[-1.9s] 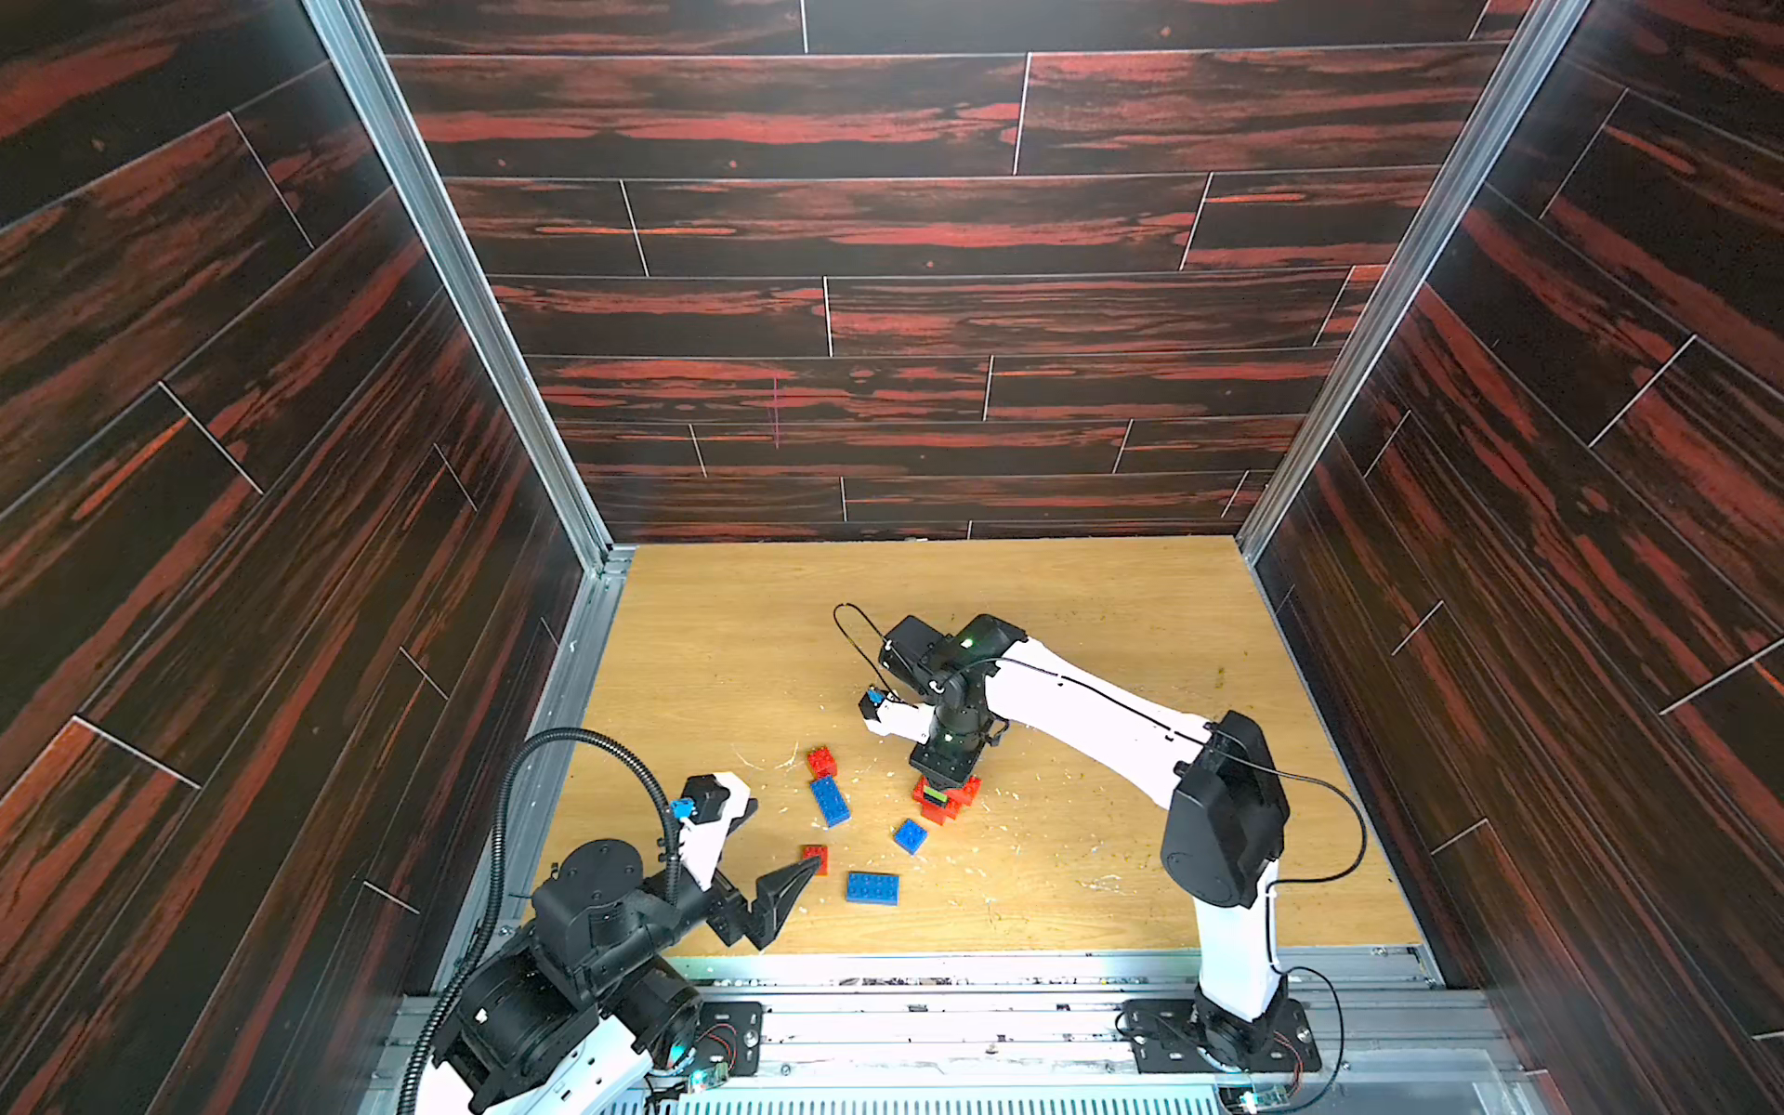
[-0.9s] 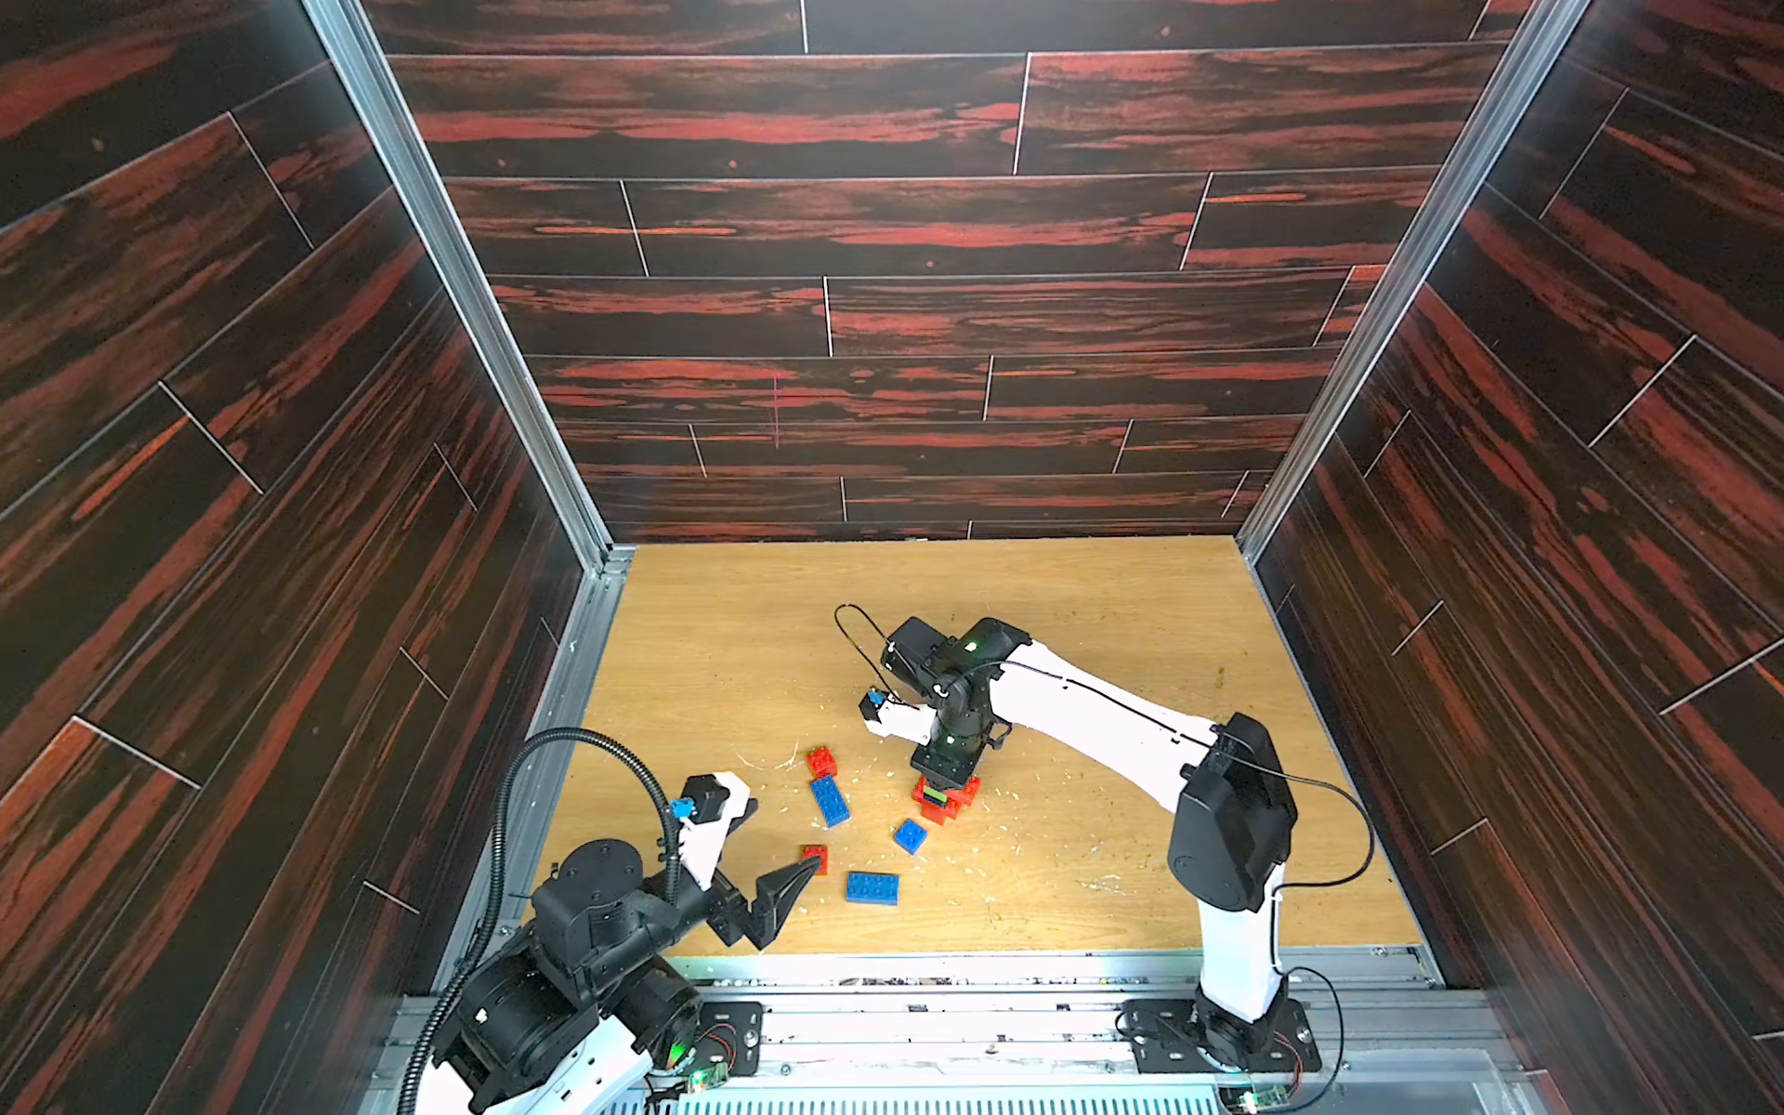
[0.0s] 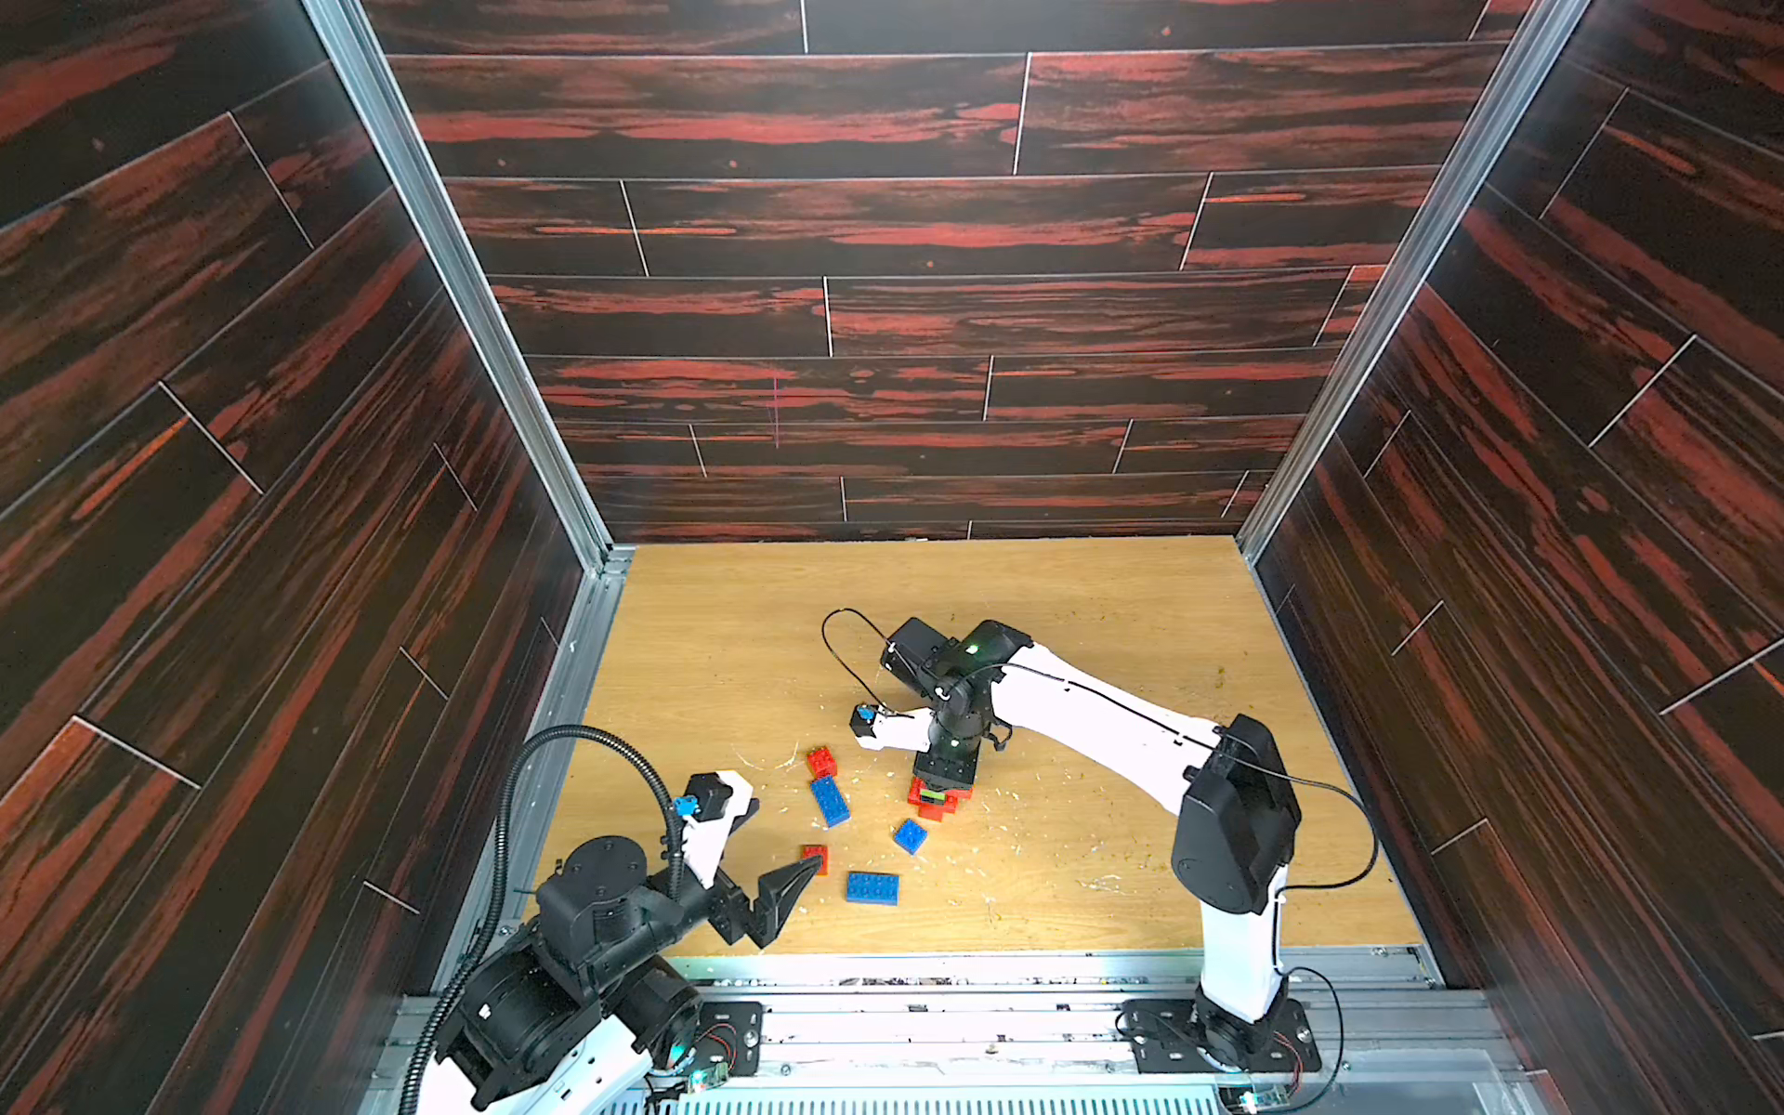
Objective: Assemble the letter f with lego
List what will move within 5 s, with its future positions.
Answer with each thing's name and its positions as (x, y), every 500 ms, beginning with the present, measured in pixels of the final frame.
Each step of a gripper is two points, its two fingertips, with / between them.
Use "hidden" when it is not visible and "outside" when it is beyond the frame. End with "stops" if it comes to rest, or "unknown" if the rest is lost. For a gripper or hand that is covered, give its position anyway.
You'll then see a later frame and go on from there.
robot's left gripper: (759, 805)/(818, 860) (759, 805)/(818, 860) (759, 805)/(819, 860) (782, 796)/(841, 850) (817, 742)/(877, 797) (852, 763)/(906, 820) (880, 772)/(921, 836) (891, 775)/(924, 839) (904, 774)/(932, 835) (910, 761)/(938, 822) (917, 758)/(943, 817)
robot's right gripper: (934, 789)/(939, 764) (931, 783)/(937, 755) (947, 780)/(962, 721) (976, 800)/(1008, 731) (997, 849)/(1036, 782) (1004, 863)/(1045, 798) (995, 899)/(1033, 836) (986, 902)/(1024, 839) stops

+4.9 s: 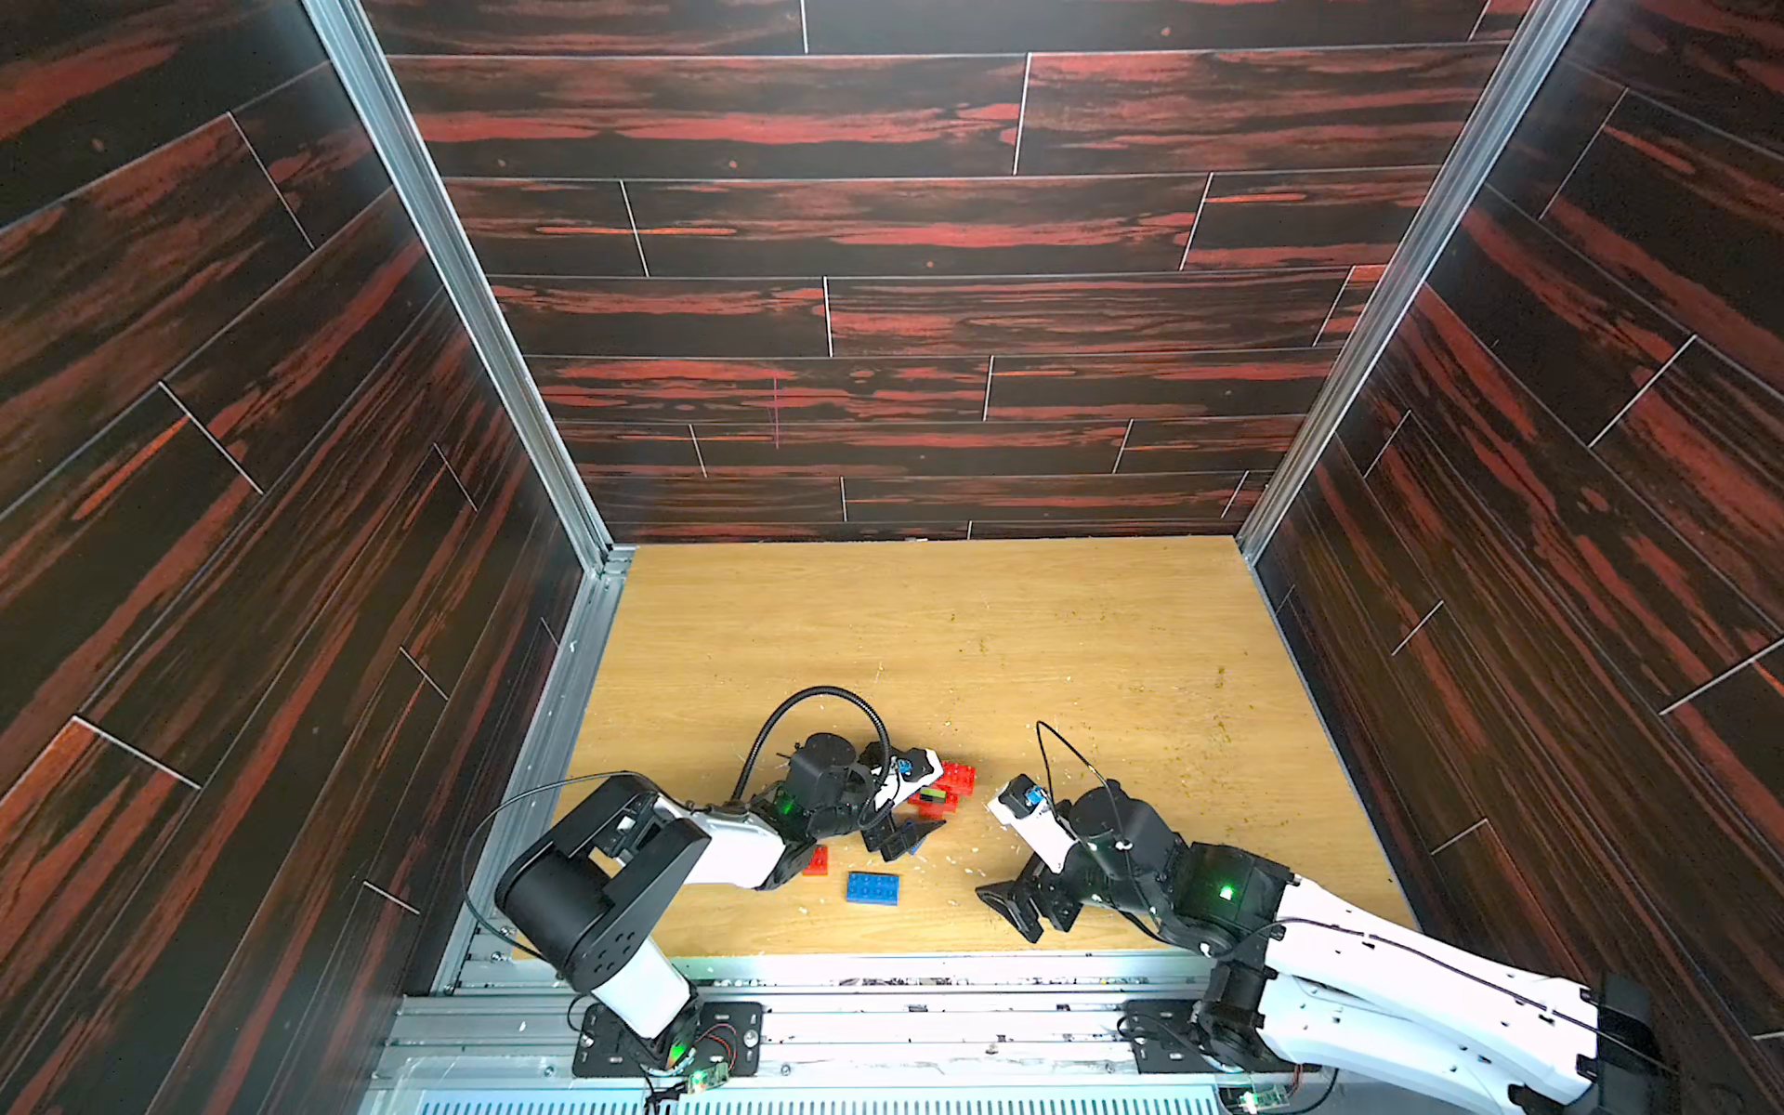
red lego assembly with green and black bricks: (939, 789) (940, 791) (941, 787) (943, 785) (945, 783) (945, 783) (945, 783) (945, 783) (948, 778) (960, 758) (971, 739)
robot's left gripper: (916, 758)/(942, 819) (920, 750)/(947, 808) (917, 745)/(946, 802) (917, 743)/(947, 798) (911, 765)/(936, 814) (909, 770)/(932, 813) (913, 777)/(930, 810) (913, 780)/(928, 808) (914, 783)/(926, 806) (919, 777)/(931, 799) (942, 745)/(956, 763)

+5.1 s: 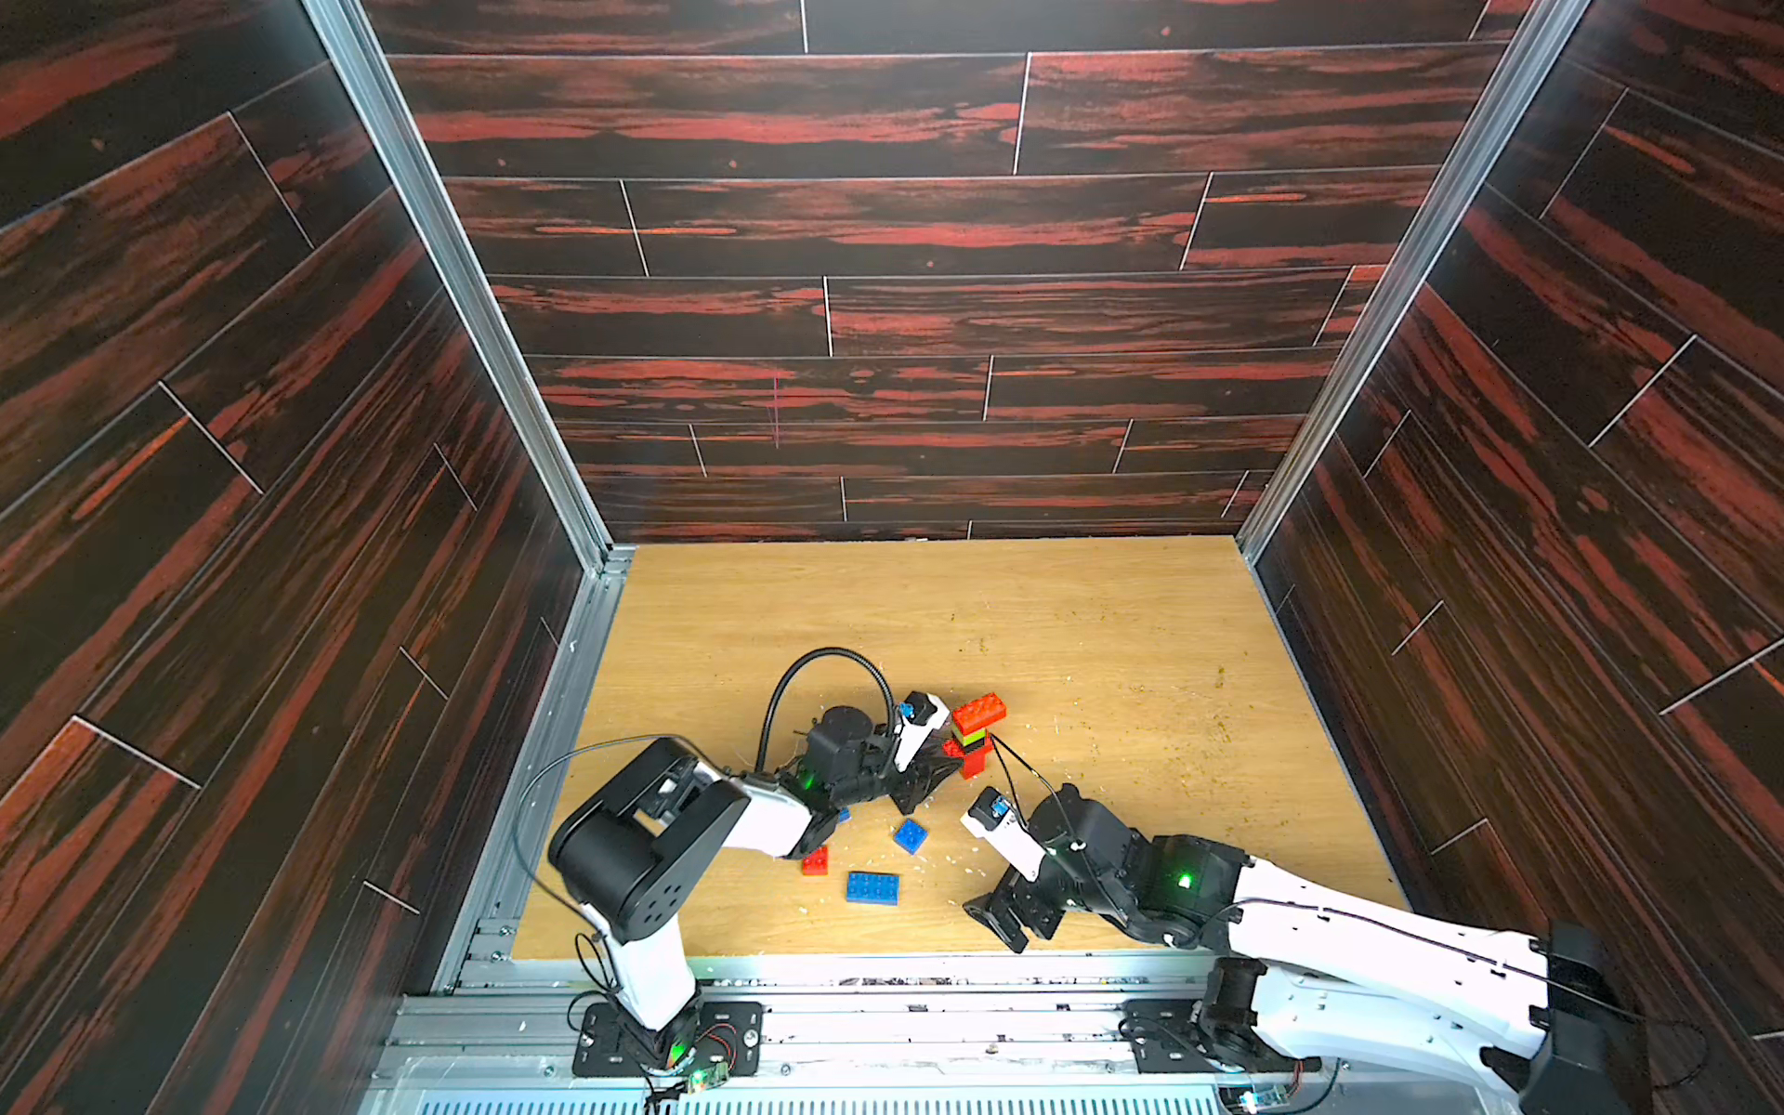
red lego assembly with green and black bricks: (973, 736) (1003, 711) (1032, 688) (1043, 679) (1043, 675) (1043, 669) (1040, 666) (1036, 665) (1026, 661) stops
robot's left gripper: (947, 741)/(960, 759) (977, 714)/(991, 726) (1011, 697)/(1024, 703) (1022, 694)/(1035, 694) (1023, 684)/(1035, 683) (1021, 682)/(1033, 678) (1021, 679)/(1032, 672) (1020, 674)/(1031, 666) (1011, 670)/(1023, 659) (1001, 666)/(1018, 654) (983, 669)/(1004, 660)
robot's right gripper: (966, 909)/(1007, 845) (968, 907)/(1008, 842) (972, 907)/(1013, 842) (979, 883)/(1028, 824) (1009, 848)/(1073, 803) stops

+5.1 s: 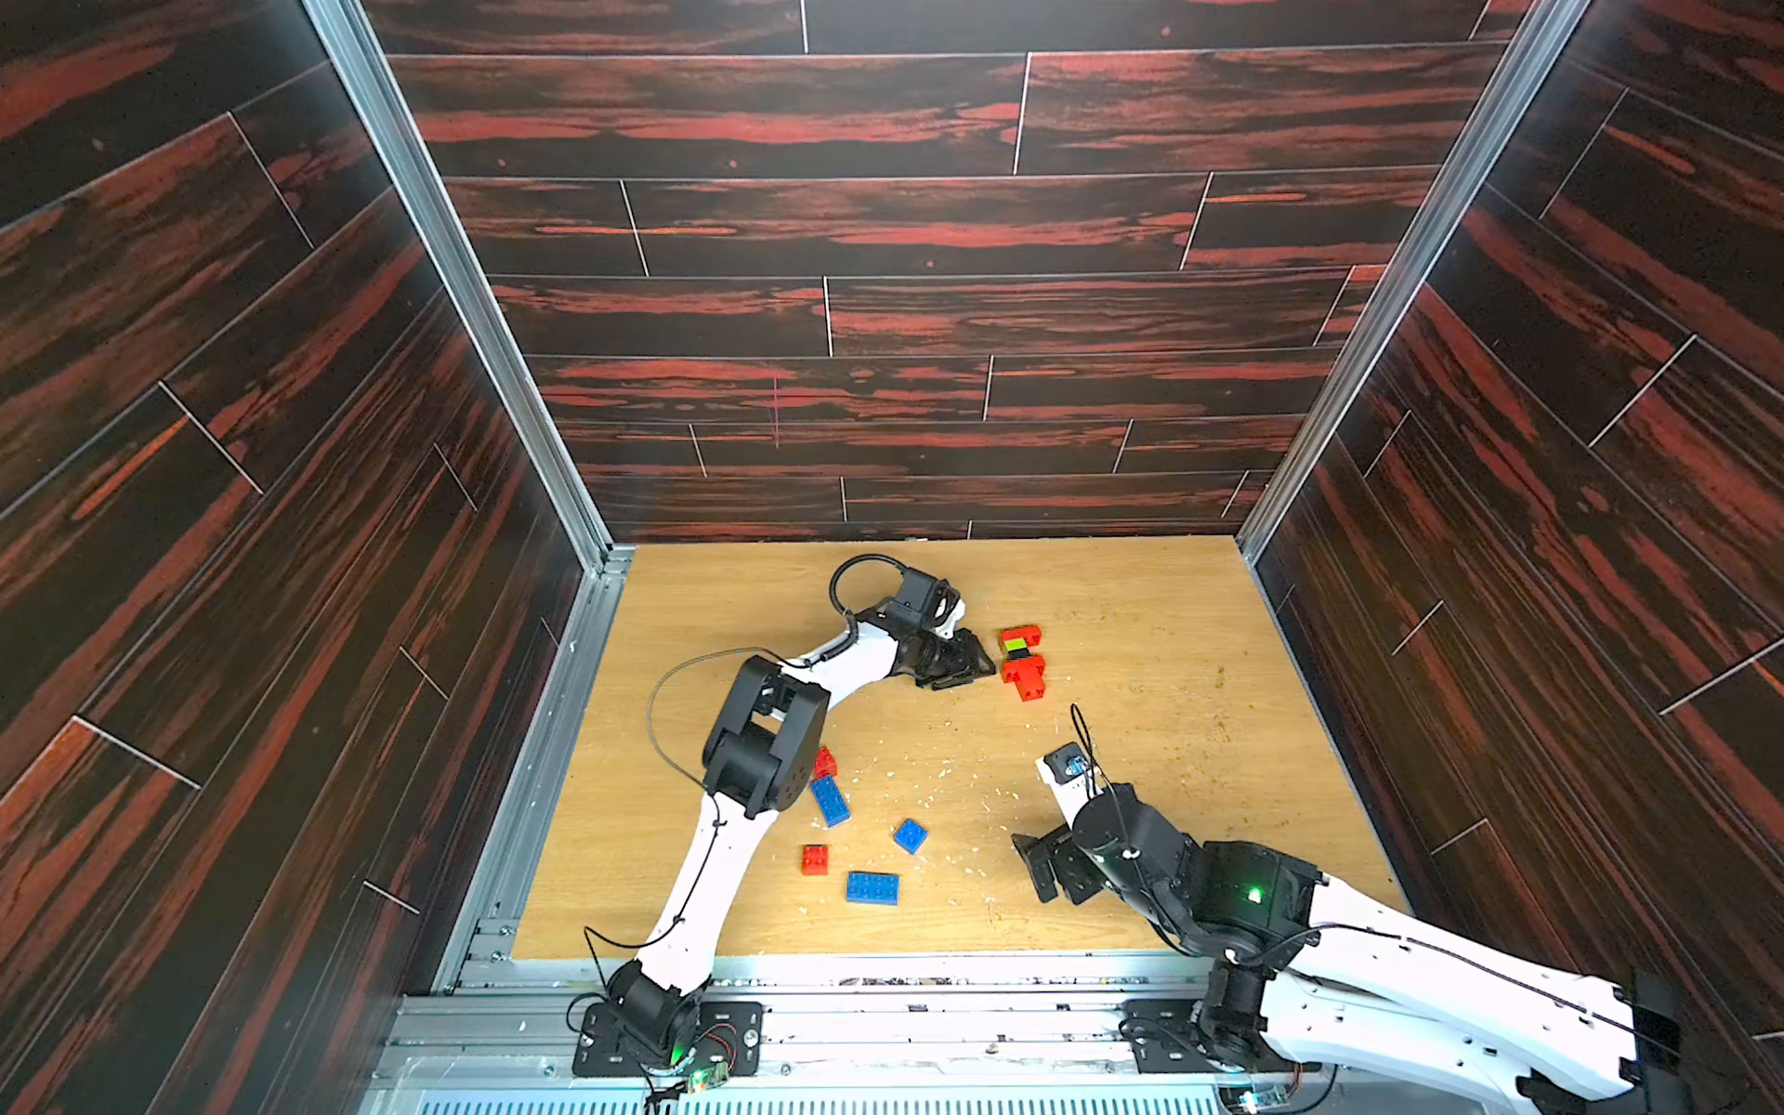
robot's left gripper: (972, 673)/(994, 665) (902, 648)/(936, 649) (799, 678)/(847, 685) (688, 731)/(772, 753) (657, 783)/(742, 816) (662, 789)/(744, 829) (669, 807)/(746, 856) (671, 807)/(748, 856) (712, 805)/(779, 861) stops
robot's right gripper: (1015, 840)/(1081, 799) (1006, 848)/(1069, 803) (995, 857)/(1054, 808) (955, 847)/(1012, 797) (877, 816)/(926, 771) (821, 771)/(856, 742) (799, 766)/(832, 740) stops

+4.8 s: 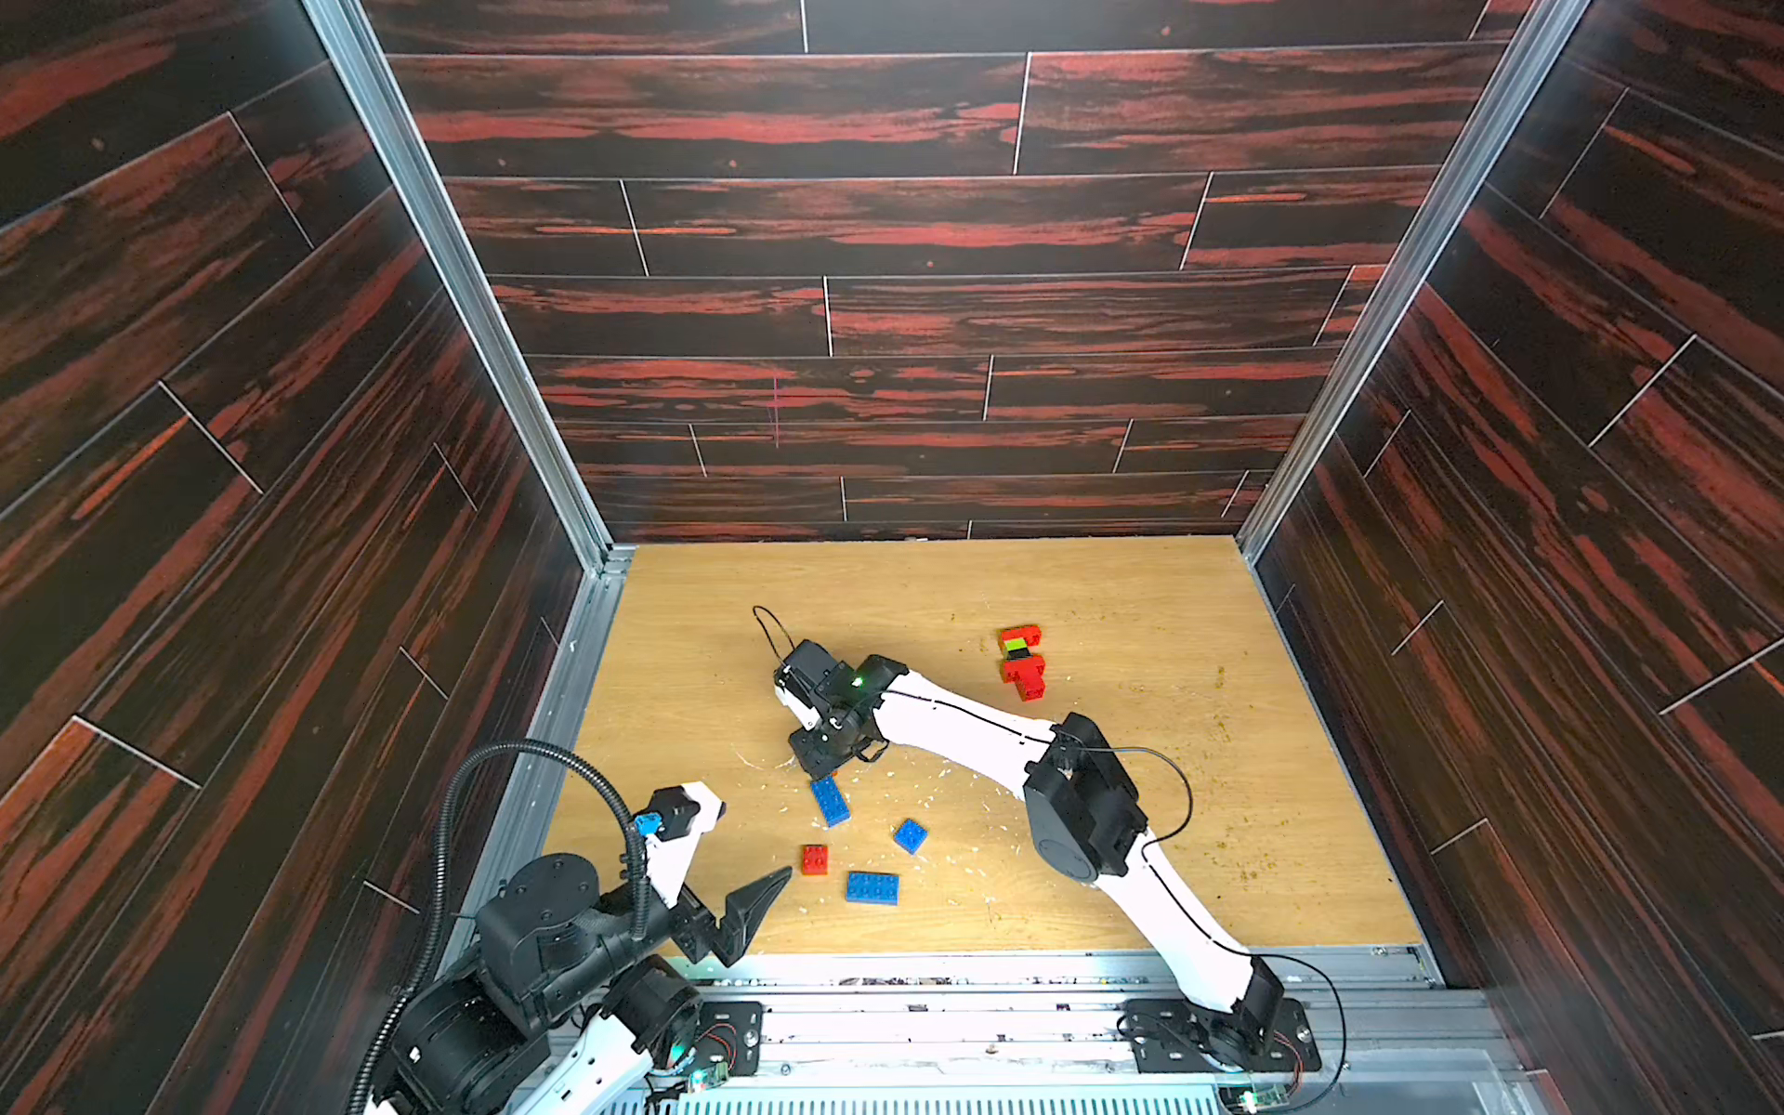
small red lego brick: hidden (822, 764) hidden (900, 778) (906, 776) (910, 777) (915, 780) (917, 781) (915, 785) hidden hidden
robot's right gripper: (806, 764)/(831, 747) (809, 759)/(827, 747) (826, 765)/(841, 751) (889, 777)/(899, 759) (899, 785)/(900, 764) (905, 780)/(904, 759) (909, 785)/(909, 765) (910, 785)/(910, 763) (911, 791)/(911, 762) (913, 785)/(916, 755) (892, 787)/(900, 754)

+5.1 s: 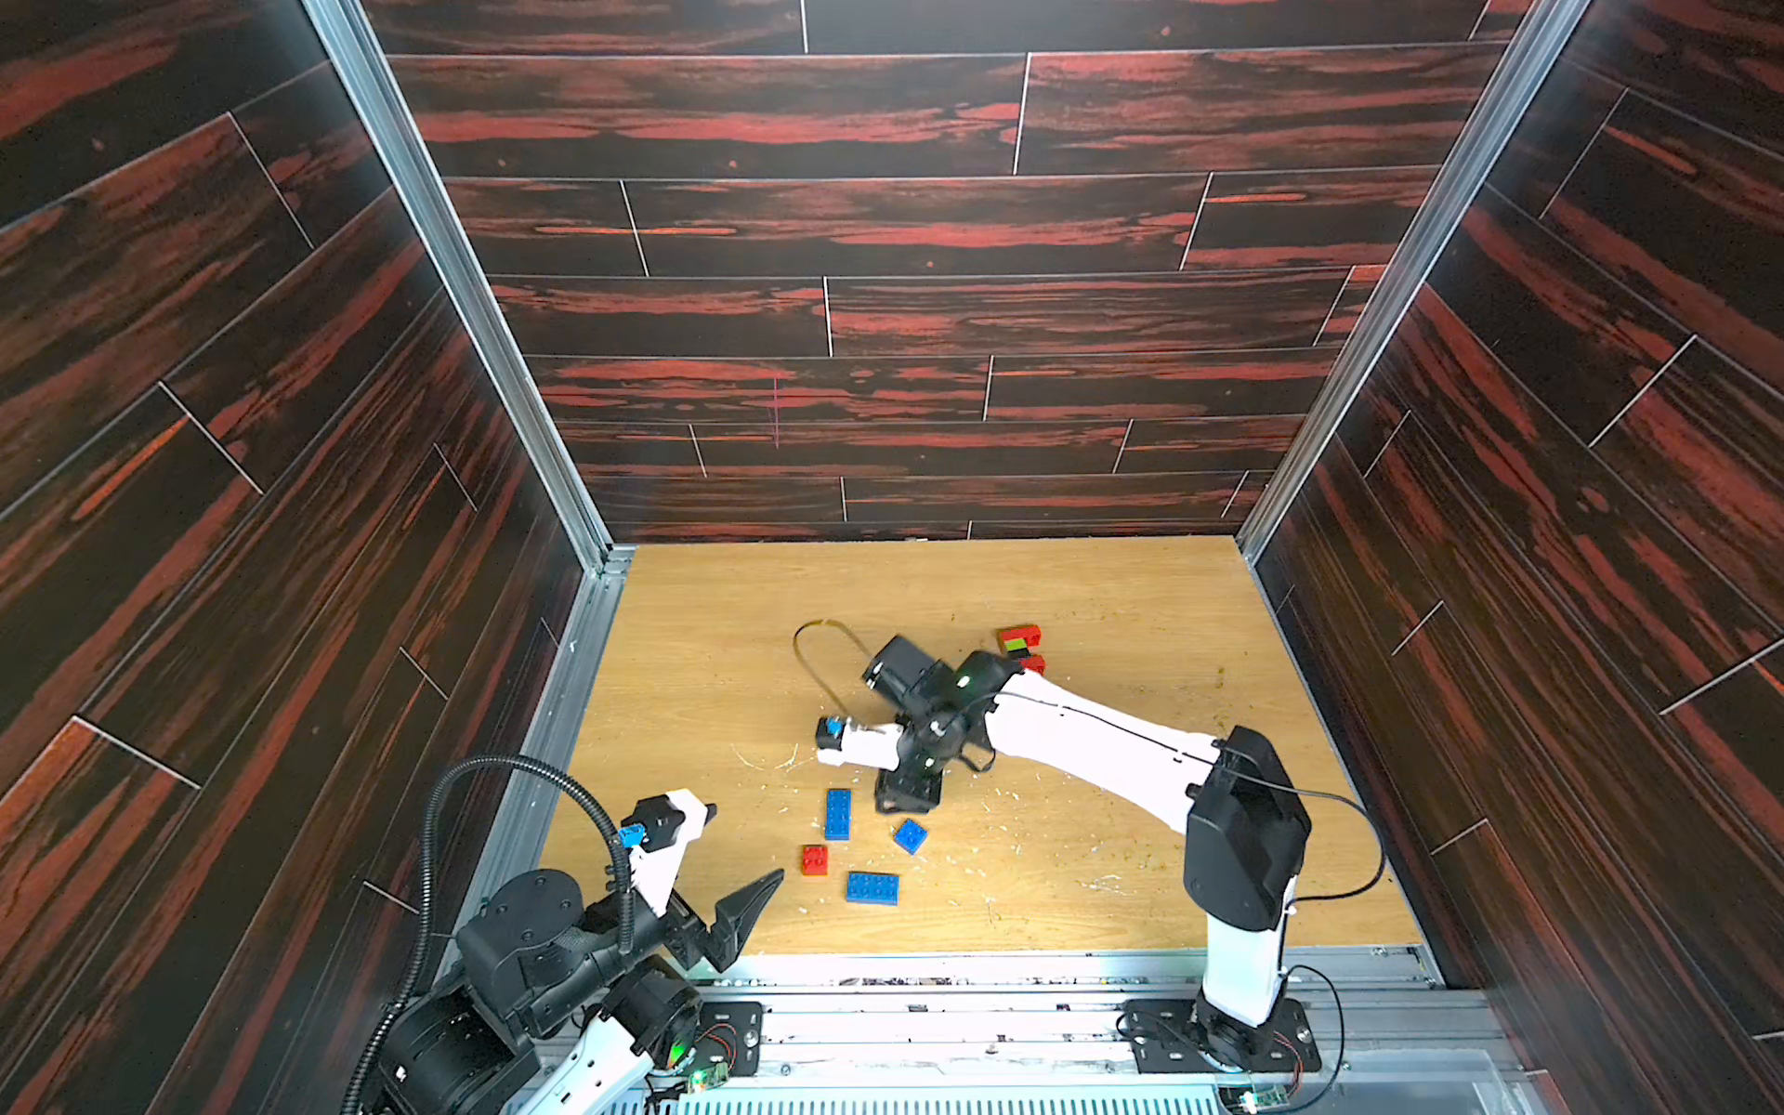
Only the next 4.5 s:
long blue lego brick: (873, 886) (873, 886) (873, 886) (873, 886) (873, 886) (884, 854) (899, 813) (914, 772) stops
robot's right gripper: (882, 809)/(888, 774) (875, 877)/(877, 838) (871, 898)/(872, 859) (875, 906)/(877, 868) (869, 899)/(871, 876) (872, 898)/(873, 875) (893, 840)/(897, 817) (912, 782)/(915, 760) stops

